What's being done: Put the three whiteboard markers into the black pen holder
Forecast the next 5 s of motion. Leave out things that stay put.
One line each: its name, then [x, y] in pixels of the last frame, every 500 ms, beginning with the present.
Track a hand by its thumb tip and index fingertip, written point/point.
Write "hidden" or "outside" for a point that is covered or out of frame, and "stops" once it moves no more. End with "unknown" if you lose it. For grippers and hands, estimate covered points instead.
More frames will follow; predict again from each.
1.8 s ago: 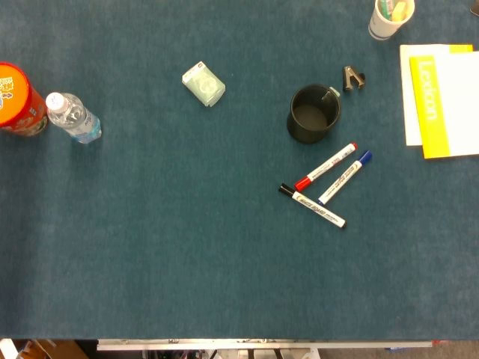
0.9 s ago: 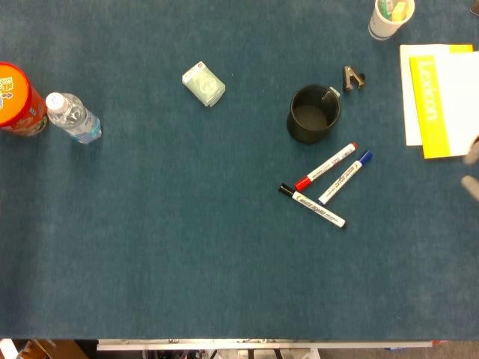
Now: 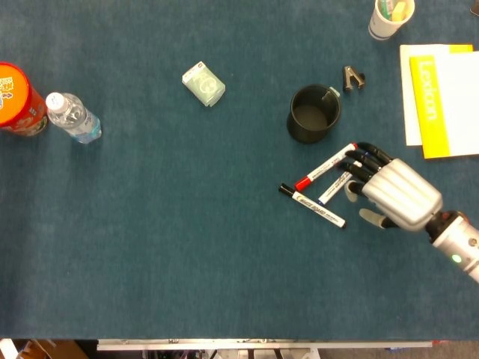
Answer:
blue whiteboard marker: [345, 178] [345, 178] [345, 178] [347, 177] [348, 177] [341, 182] [335, 140] [318, 124] [308, 112] stops
five-fingered robot hand: [362, 212]/[353, 199] [343, 208]/[332, 194] [331, 203]/[320, 191] [330, 201]/[320, 192] [329, 200]/[321, 193] [329, 200]/[323, 192] [325, 157]/[321, 145] [307, 134]/[305, 123] [304, 124]/[300, 91] [313, 165]/[297, 127] [315, 189]/[301, 176]

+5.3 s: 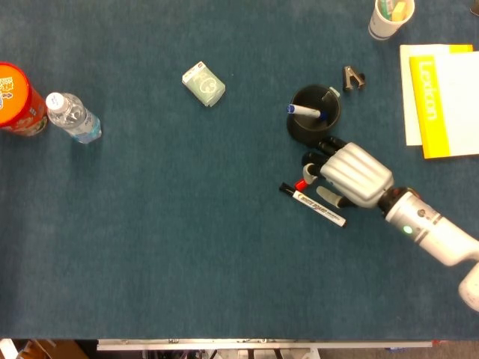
red whiteboard marker: [326, 166] [326, 166] [327, 166] [329, 167] [324, 166] [307, 147] [313, 114] [313, 108] [305, 111] stops
five-fingered robot hand: [318, 189]/[309, 182] [314, 186]/[305, 178] [312, 187]/[304, 179] [313, 187]/[306, 179] [311, 185]/[304, 177] [303, 163]/[298, 153] [314, 121]/[311, 110] [318, 116]/[311, 93] [312, 142]/[294, 85] [330, 209]/[303, 179] [326, 213]/[301, 191]

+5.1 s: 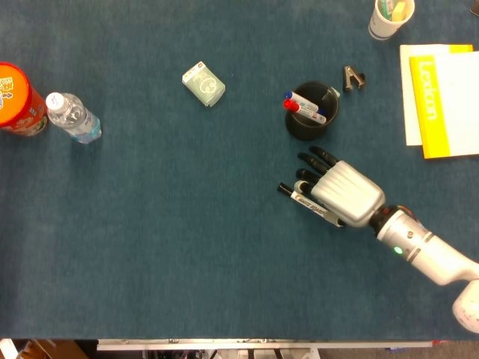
black whiteboard marker: [311, 205] [308, 207] [310, 202] [312, 203] [315, 204] [326, 193] [328, 185] stops
five-fingered robot hand: [325, 214]/[301, 193] [319, 221]/[296, 200] [326, 211]/[308, 193] [325, 214]/[305, 192] [326, 215]/[302, 188] [336, 204]/[311, 175] [323, 203]/[301, 175] [315, 192]/[301, 175] [312, 189]/[301, 178] [310, 192]/[298, 182] [307, 194]/[297, 185]

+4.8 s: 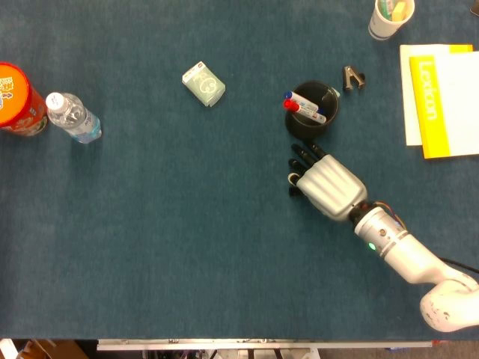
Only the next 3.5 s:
black whiteboard marker: [326, 188] [326, 182] [317, 174] [299, 168] [314, 121] [314, 112] [305, 116] [305, 116]
five-fingered robot hand: [308, 194]/[297, 185] [306, 192]/[296, 184] [303, 191]/[295, 183] [290, 182]/[283, 174] [312, 132]/[306, 119] [319, 115]/[314, 85] [343, 126]/[339, 71] [421, 141]/[420, 81]

